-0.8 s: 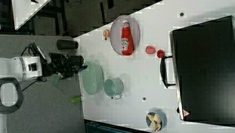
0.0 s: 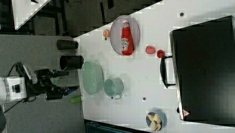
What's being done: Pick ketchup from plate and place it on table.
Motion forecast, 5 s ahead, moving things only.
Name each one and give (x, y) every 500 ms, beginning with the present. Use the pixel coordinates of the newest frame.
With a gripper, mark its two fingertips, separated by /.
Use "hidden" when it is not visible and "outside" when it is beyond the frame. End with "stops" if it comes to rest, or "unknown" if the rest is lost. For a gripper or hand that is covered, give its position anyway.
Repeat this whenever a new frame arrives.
red ketchup bottle: (127, 39) (127, 39) (127, 39) (127, 39) (127, 39) (127, 39) (127, 39) (124, 40) (119, 41) (117, 48) (120, 61)
black robot gripper: (79, 87)/(69, 73) (94, 77)/(84, 68) (109, 67)/(99, 62) (117, 59)/(107, 57) (124, 54)/(114, 53) (130, 48)/(120, 49) (133, 46)/(122, 47) (132, 47)/(120, 48) (126, 48)/(114, 49) (124, 56)/(112, 56) (127, 71)/(114, 70)

